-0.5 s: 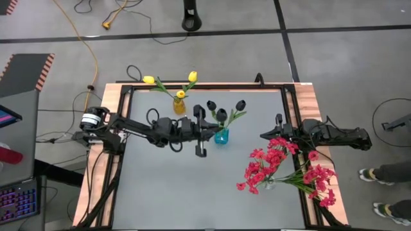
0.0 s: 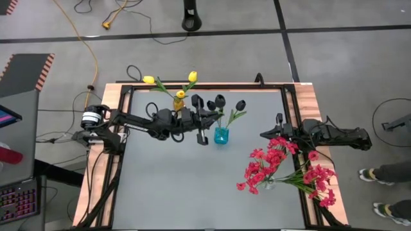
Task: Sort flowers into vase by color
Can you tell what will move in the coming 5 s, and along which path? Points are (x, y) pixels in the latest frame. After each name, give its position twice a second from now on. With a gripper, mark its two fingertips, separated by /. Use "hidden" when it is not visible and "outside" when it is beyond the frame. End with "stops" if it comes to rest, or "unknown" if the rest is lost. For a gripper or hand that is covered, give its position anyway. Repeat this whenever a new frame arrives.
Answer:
black tulip with green stem: (220, 112) (224, 114) (228, 116) (231, 117) stops
robot's left gripper: (222, 114)/(222, 114) (225, 118)/(225, 118) (230, 118)/(230, 118) (229, 114)/(230, 117) (224, 115)/(226, 121) (197, 119)/(197, 122) (171, 121)/(171, 121) (165, 122)/(165, 122) (159, 120)/(159, 120) (159, 124)/(159, 124) (160, 126)/(160, 126)

